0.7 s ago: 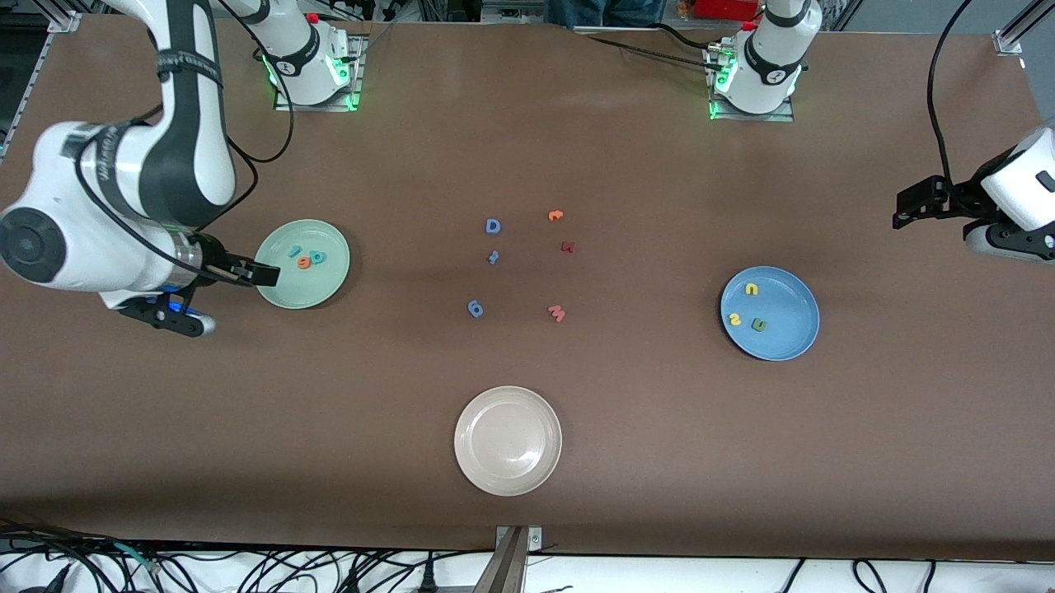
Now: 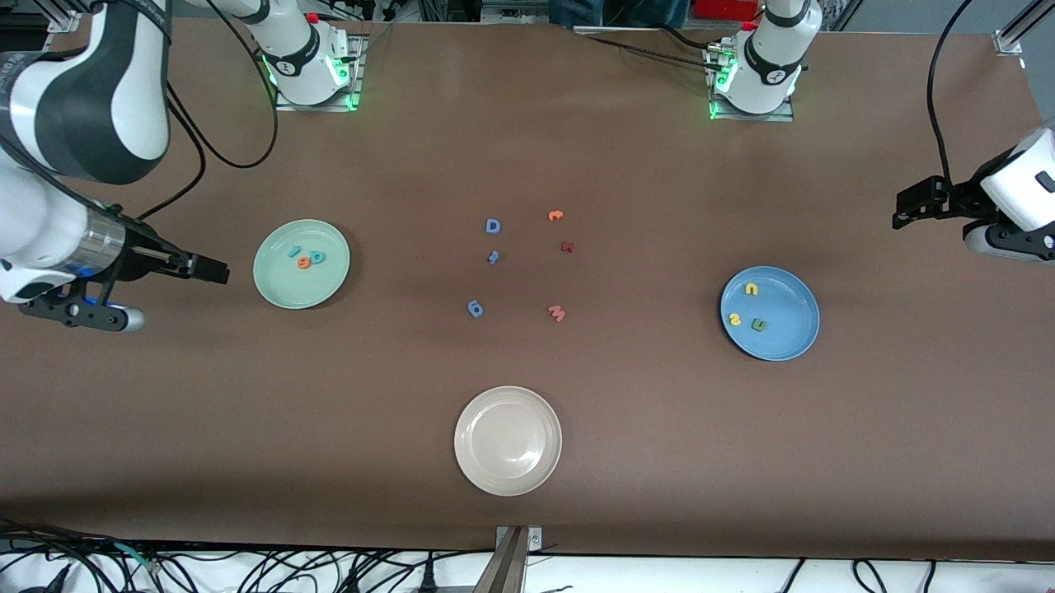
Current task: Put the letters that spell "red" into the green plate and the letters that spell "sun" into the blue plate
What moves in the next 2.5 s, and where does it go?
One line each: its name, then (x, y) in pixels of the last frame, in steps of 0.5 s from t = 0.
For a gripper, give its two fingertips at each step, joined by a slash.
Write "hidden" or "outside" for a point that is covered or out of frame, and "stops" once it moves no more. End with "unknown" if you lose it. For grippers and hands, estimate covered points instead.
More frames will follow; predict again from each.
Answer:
robot's right gripper: (170, 266)/(225, 277) (165, 266)/(222, 273) (165, 266)/(222, 273) (145, 282)/(206, 285) (116, 272)/(178, 274) (128, 264)/(189, 265)

